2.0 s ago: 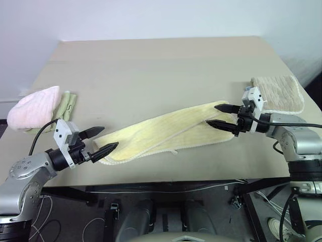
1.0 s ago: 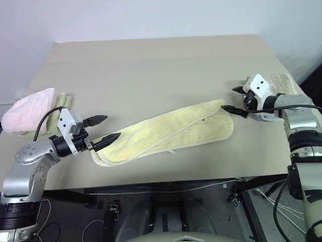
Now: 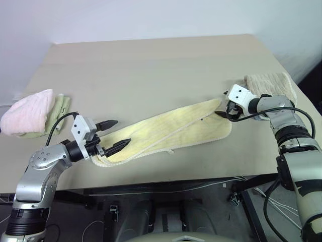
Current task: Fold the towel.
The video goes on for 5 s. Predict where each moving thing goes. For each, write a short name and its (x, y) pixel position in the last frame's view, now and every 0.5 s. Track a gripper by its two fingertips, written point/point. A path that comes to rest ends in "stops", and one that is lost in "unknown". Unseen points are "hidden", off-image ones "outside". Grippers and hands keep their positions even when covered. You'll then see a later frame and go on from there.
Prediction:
yellow towel: (165, 132) (164, 132) (164, 132) (170, 121) (175, 112) (173, 112) (172, 113) (172, 113) (168, 112) (159, 110) (153, 89)
left gripper: (118, 122)/(131, 139) (121, 119)/(134, 137) (121, 123)/(133, 141) (129, 125)/(141, 144) (131, 133)/(142, 154) (129, 133)/(138, 155) (129, 136)/(137, 155) (131, 139)/(136, 153) (124, 125)/(127, 135) (110, 101)/(112, 107) (86, 63)/(88, 65)
right gripper: (223, 93)/(214, 112) (218, 94)/(214, 108) (212, 100)/(213, 103) (218, 73)/(218, 76) (223, 50)/(222, 54) (222, 52)/(222, 56) (223, 53)/(223, 57) (225, 54)/(224, 58) (227, 54)/(226, 58) (229, 53)/(228, 56) (234, 48)/(233, 51)

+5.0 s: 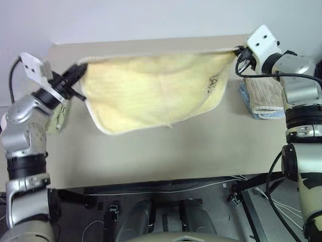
yellow towel: (153, 89) (148, 54) (158, 101) (159, 123) (160, 145) (158, 145) (157, 141) (157, 139) stops
left gripper: (86, 63)/(88, 65) (70, 28)/(72, 29) (86, 92)/(87, 93) (83, 122)/(85, 123) (81, 152)/(82, 153) (83, 135)/(84, 137) (91, 127)/(92, 128) (94, 127)/(95, 129) (87, 115)/(100, 129) (88, 117)/(100, 128) (97, 121)/(103, 127)
right gripper: (234, 48)/(233, 51) (236, 31)/(235, 34) (243, 88)/(242, 90) (249, 125)/(247, 129) (255, 161)/(252, 168) (242, 146)/(240, 150) (233, 130)/(230, 134) (225, 129)/(223, 132) (227, 118)/(220, 136) (230, 116)/(221, 130) (226, 117)/(217, 131)

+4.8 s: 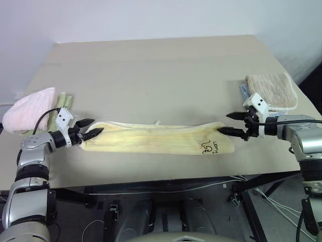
yellow towel: (158, 139) (157, 138) (157, 138) (157, 138) (157, 138) (156, 138) (155, 139) (170, 144) (185, 148) (182, 144) (173, 141)
left gripper: (95, 120)/(104, 128) (99, 124)/(100, 125) (87, 115)/(95, 121) (76, 107)/(90, 116) (120, 116)/(128, 129) (133, 120)/(140, 133) (136, 120)/(143, 134) (135, 120)/(143, 134) (135, 119)/(143, 133) (136, 118)/(144, 131) (136, 117)/(145, 130)
right gripper: (226, 115)/(216, 129) (227, 119)/(217, 133) (231, 122)/(225, 128) (235, 125)/(233, 124) (236, 147)/(233, 142) (228, 152)/(222, 144) (224, 151)/(220, 144) (241, 163)/(237, 158) (259, 170)/(256, 166) (248, 143)/(245, 140) (219, 128)/(217, 126)

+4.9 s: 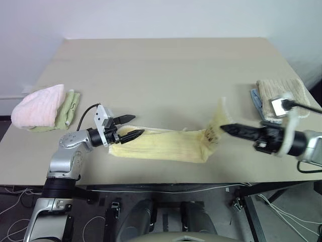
yellow towel: (173, 141) (170, 140) (176, 140) (191, 145) (196, 149) (195, 150) (192, 149) (191, 149) (189, 149) (187, 149) (190, 149)
right gripper: (222, 129)/(220, 127) (208, 124)/(206, 122) (223, 129)/(221, 127) (264, 151)/(262, 148) (271, 169)/(268, 165) (267, 173)/(264, 166) (267, 171)/(264, 160) (269, 170)/(264, 158) (266, 166)/(261, 152) (258, 161)/(255, 151) (265, 162)/(262, 155)

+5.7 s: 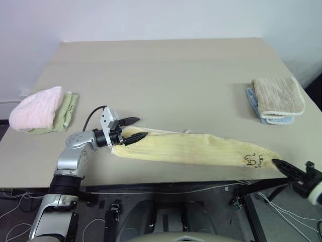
yellow towel: (194, 149) (206, 151) (200, 146) (187, 148) (181, 149) (177, 149) (176, 150) (176, 150) (176, 150) (175, 150) (173, 149)
left gripper: (140, 118)/(148, 133) (140, 118)/(148, 132) (141, 117)/(148, 131) (139, 119)/(147, 133) (138, 120)/(146, 134) (136, 121)/(145, 136) (133, 118)/(142, 132) (151, 98)/(157, 106) (183, 118)/(185, 121) (196, 152)/(197, 153) (191, 150)/(192, 152)
right gripper: (274, 163)/(272, 160) (285, 158)/(282, 155) (256, 136)/(253, 134) (214, 144)/(212, 143) (202, 152)/(201, 152) (194, 158)/(192, 158) (186, 152)/(183, 158) (192, 134)/(189, 141) (200, 131)/(199, 134) (201, 133)/(200, 134) (196, 137)/(195, 138)

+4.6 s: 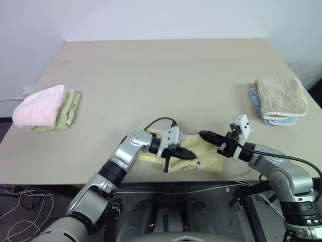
yellow towel: (175, 150) (173, 149) (171, 150) (171, 150) (172, 149) (175, 150) (178, 150) (181, 152) (182, 152) (175, 148) (177, 149)
left gripper: (196, 156)/(197, 157) (190, 149)/(191, 150) (162, 100)/(168, 110) (137, 124)/(141, 126) (121, 142)/(125, 138) (119, 147)/(126, 139) (122, 150)/(130, 139) (133, 150)/(142, 138) (146, 153)/(155, 143) (140, 143)/(142, 141) (153, 138)/(155, 137)
right gripper: (200, 132)/(199, 133) (195, 139)/(194, 140) (194, 130)/(192, 133) (186, 121)/(181, 134) (181, 116)/(173, 134) (183, 117)/(175, 135) (186, 118)/(176, 135) (187, 117)/(177, 135) (188, 119)/(178, 137) (188, 119)/(178, 137) (203, 110)/(191, 126)

